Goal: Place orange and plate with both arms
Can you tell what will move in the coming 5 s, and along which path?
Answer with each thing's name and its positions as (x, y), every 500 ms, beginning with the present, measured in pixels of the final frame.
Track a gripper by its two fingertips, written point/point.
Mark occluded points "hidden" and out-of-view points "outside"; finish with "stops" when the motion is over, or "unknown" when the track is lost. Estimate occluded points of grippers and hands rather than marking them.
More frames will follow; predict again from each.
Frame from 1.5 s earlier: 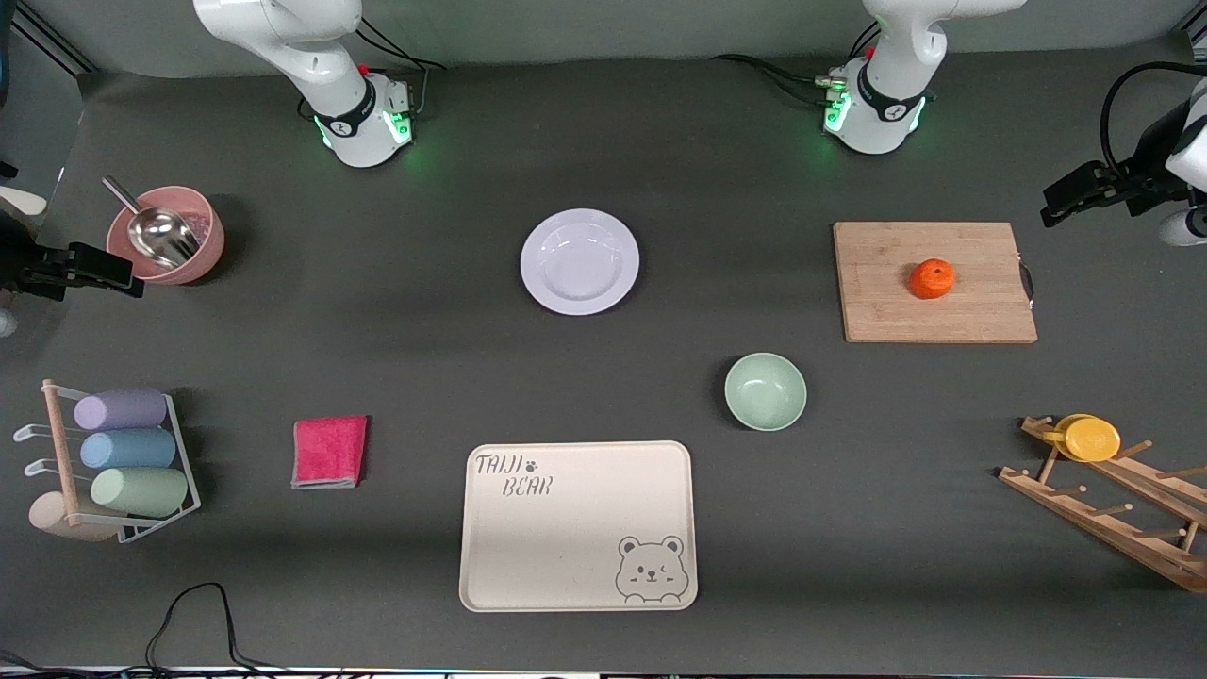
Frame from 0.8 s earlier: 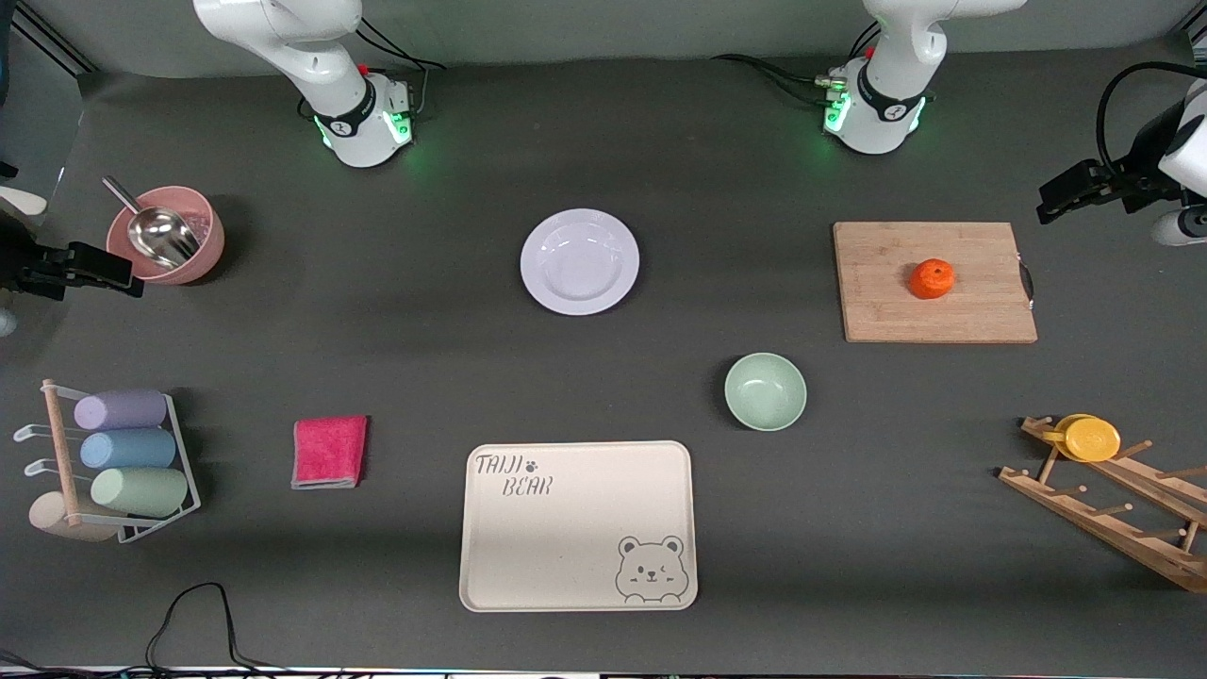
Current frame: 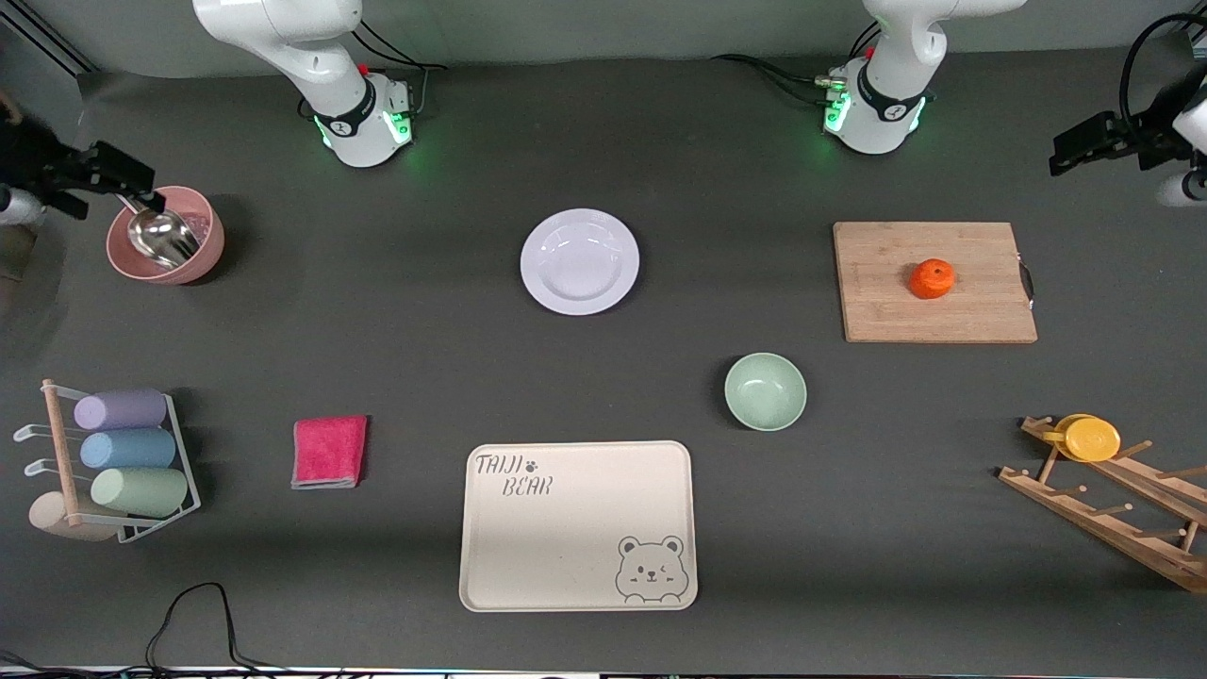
orange: (932, 279) (932, 279) (932, 279) (932, 279) (932, 279) (932, 279) (936, 276) (965, 256) (1003, 191) (893, 199) (673, 228)
robot's left gripper: (1055, 166)/(1139, 160) (1051, 121)/(1131, 114) (995, 181)/(1063, 174) (935, 233)/(991, 228) (911, 272)/(961, 269) (910, 283)/(957, 281) (915, 284)/(950, 283) (935, 267)/(975, 263) (1015, 174)/(1072, 168) (849, 210)/(900, 201) (637, 236)/(676, 222)
robot's right gripper: (93, 211)/(164, 206) (150, 194)/(215, 189) (233, 201)/(283, 191) (345, 233)/(372, 217) (418, 264)/(428, 244) (452, 269)/(458, 250) (455, 269)/(460, 253) stops

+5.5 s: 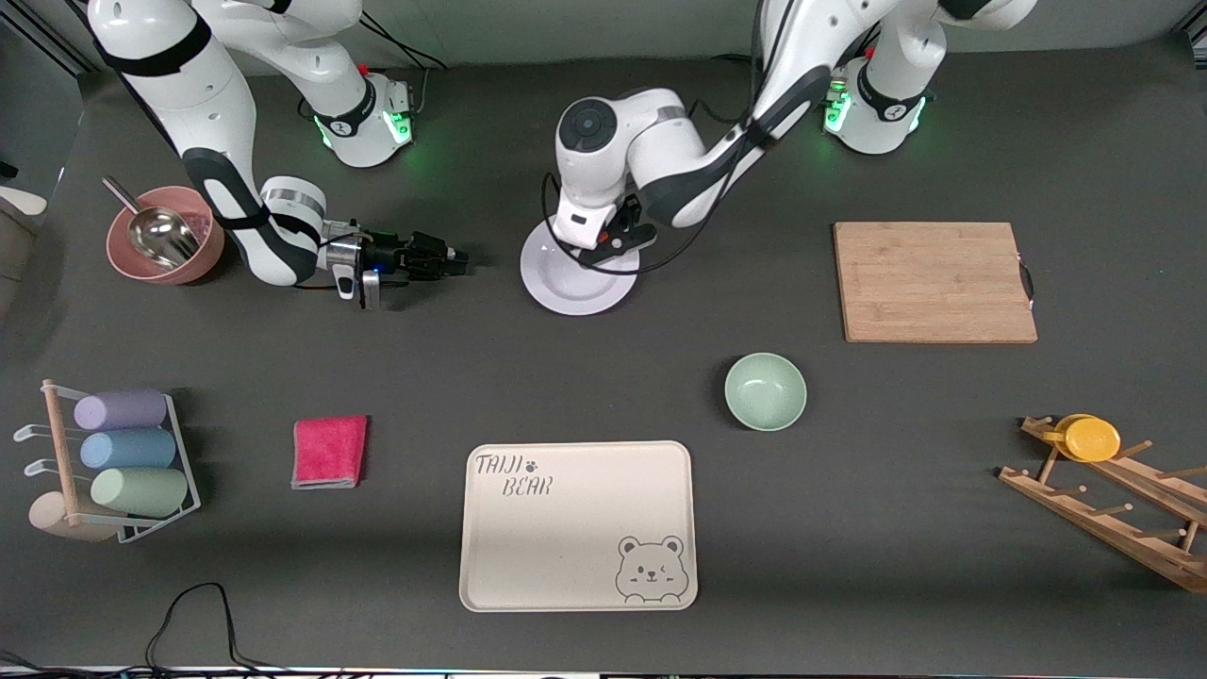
orange: hidden hidden hidden (579, 258) (579, 258) (579, 258) (579, 258) (578, 265) (572, 279) (564, 294) (571, 398)
pale lavender plate: (579, 260) (579, 260) (579, 260) (579, 260) (579, 260) (579, 260) (579, 260) (578, 267) (573, 282) (566, 298) (573, 402)
robot's left gripper: (582, 249)/(616, 235) (571, 270)/(603, 255) (562, 266)/(598, 249) (572, 283)/(613, 262) (717, 319)/(775, 299) (919, 295)/(989, 284) (1016, 287)/(1089, 277) (1034, 290)/(1109, 278) (1046, 290)/(1123, 278) stops
robot's right gripper: (465, 269)/(468, 258) (465, 269)/(468, 258) (465, 270)/(468, 259) (465, 270)/(468, 258) (474, 276)/(477, 265) (519, 276)/(522, 265) (534, 273)/(536, 264) (534, 271)/(534, 270) (521, 282)/(521, 281) (505, 288)/(505, 287) (513, 407)/(513, 406)

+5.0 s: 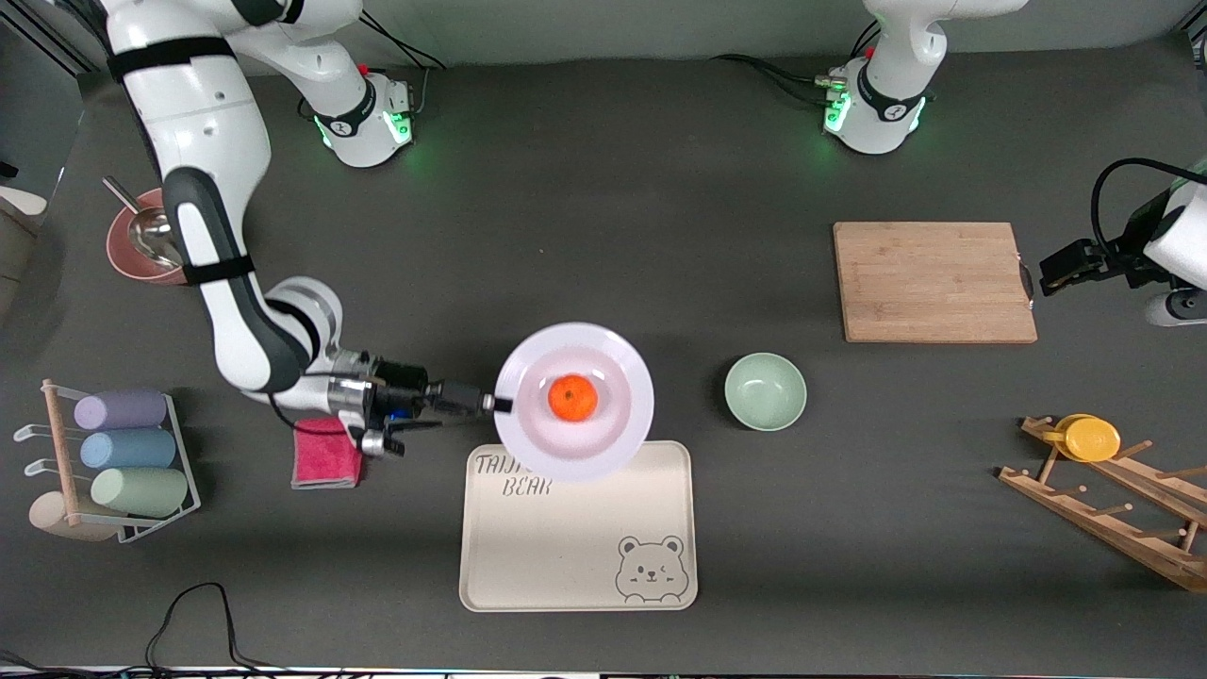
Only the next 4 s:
orange: (571, 398) (565, 495) (575, 520) stops
pale lavender plate: (573, 402) (565, 500) (575, 523) stops
robot's right gripper: (513, 407)/(513, 406) (503, 505)/(503, 505) (520, 521)/(520, 521) (522, 515)/(523, 515) (522, 516)/(522, 516) (509, 515)/(516, 514) (451, 511)/(464, 510) (327, 457)/(360, 444) (163, 360)/(223, 347)

